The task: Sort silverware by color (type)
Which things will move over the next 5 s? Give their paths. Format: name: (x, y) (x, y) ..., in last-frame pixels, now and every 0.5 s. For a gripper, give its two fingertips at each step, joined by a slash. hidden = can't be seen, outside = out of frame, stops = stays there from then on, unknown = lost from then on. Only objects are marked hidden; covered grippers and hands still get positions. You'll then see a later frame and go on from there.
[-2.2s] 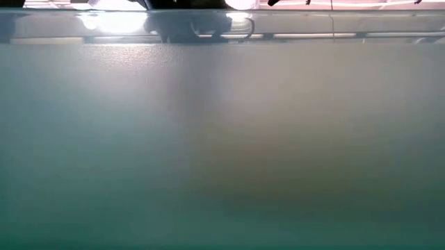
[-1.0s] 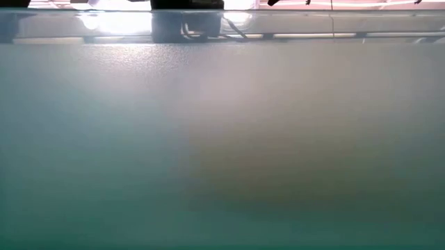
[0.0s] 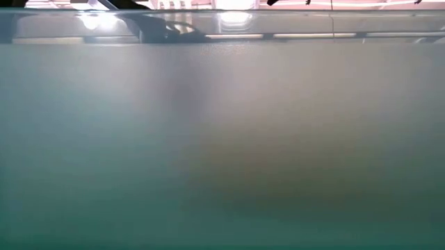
left gripper: (177, 153)/(198, 153) (178, 163)/(198, 163) (180, 167)/(199, 167) (183, 168)/(199, 168) (186, 169)/(198, 169) (188, 170)/(198, 170) (189, 170)/(197, 170) (189, 170)/(197, 170) (182, 156)/(191, 156) (114, 126)/(124, 126) (45, 104)/(56, 104)

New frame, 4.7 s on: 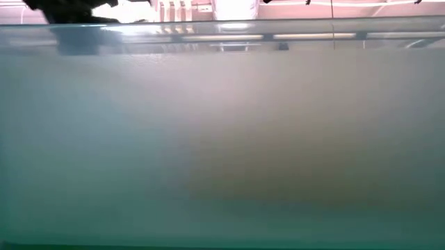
left gripper: (87, 115)/(97, 115) outside outside outside (26, 73)/(36, 73) (115, 90)/(124, 90) (200, 76)/(209, 76) (214, 69)/(222, 69) (202, 92)/(211, 92) (206, 113)/(216, 113) (218, 135)/(227, 135)

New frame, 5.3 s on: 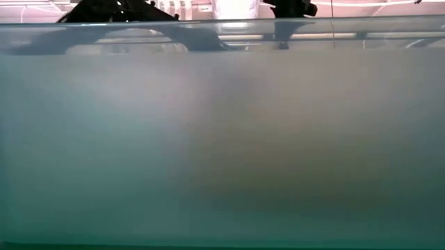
translucent plastic bin: (229, 134) (229, 134) (230, 134) (231, 134) (232, 134) (230, 132) (227, 130) (225, 128) (223, 126) stops
left gripper: (226, 149)/(236, 149) (224, 160)/(234, 160) (224, 160)/(234, 160) (224, 160)/(234, 160) (224, 160)/(234, 160) (224, 160)/(234, 160) (224, 160)/(234, 160) (224, 160)/(234, 160) (224, 160)/(234, 160) (224, 160)/(234, 160) (232, 157)/(242, 157)
right gripper: (277, 43)/(285, 44) (280, 45)/(287, 45) (280, 45)/(287, 45) (280, 46)/(288, 46) (280, 46)/(288, 46) (281, 46)/(290, 46) (283, 47)/(293, 47) (286, 48)/(296, 48) (290, 53)/(300, 53) (292, 58)/(302, 58) (298, 60)/(308, 60)

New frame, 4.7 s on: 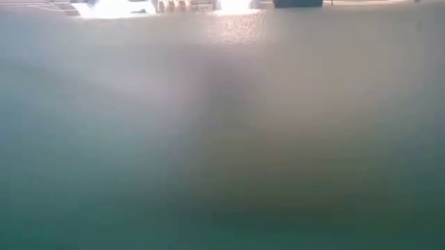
left gripper: (224, 160)/(234, 160) (238, 155)/(248, 155) (252, 151)/(261, 151) (253, 151)/(263, 151) (241, 156)/(251, 156) (230, 162)/(239, 162) (228, 163)/(238, 163) (227, 163)/(239, 163) (224, 163)/(242, 163) (222, 161)/(243, 161) (222, 156)/(243, 156)
right gripper: (292, 59)/(302, 59) (302, 60)/(312, 60) (312, 62)/(322, 62) (316, 53)/(326, 53) (316, 38)/(326, 38) outside outside outside outside outside outside

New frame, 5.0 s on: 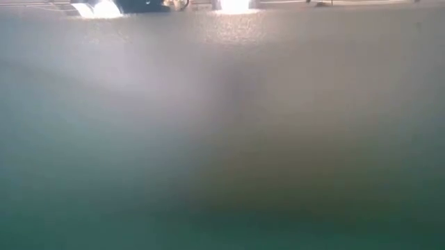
left gripper: (222, 156)/(243, 156) (163, 141)/(184, 141) (177, 153)/(198, 153) (184, 163)/(205, 163) (191, 167)/(209, 167) (192, 163)/(207, 163) (194, 159)/(206, 159) (194, 151)/(204, 151) (193, 126)/(203, 126) (192, 100)/(201, 100) (183, 85)/(192, 85)
right gripper: outside (284, 61)/(298, 61) (278, 73)/(292, 73) (292, 83)/(306, 83) (298, 83)/(311, 83) (300, 83)/(314, 83) (303, 83)/(316, 83) (305, 83)/(319, 83) (308, 82)/(322, 82) (310, 80)/(324, 80) (305, 82)/(319, 82)

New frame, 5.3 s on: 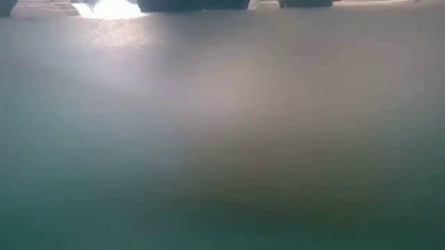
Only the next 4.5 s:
left gripper: (174, 80)/(184, 80) (166, 72)/(175, 72) (165, 62)/(175, 62) (138, 64)/(147, 64) (102, 70)/(111, 70) (88, 74)/(97, 74) (74, 76)/(84, 76) (65, 76)/(75, 76) stops
right gripper: (299, 83)/(313, 83) (294, 88)/(312, 88) (295, 92)/(313, 92) (312, 104)/(330, 104) (325, 122)/(343, 122) (334, 138)/(351, 138) (333, 148)/(350, 148) (329, 158)/(346, 158) (321, 165)/(338, 165) (316, 167)/(334, 167)

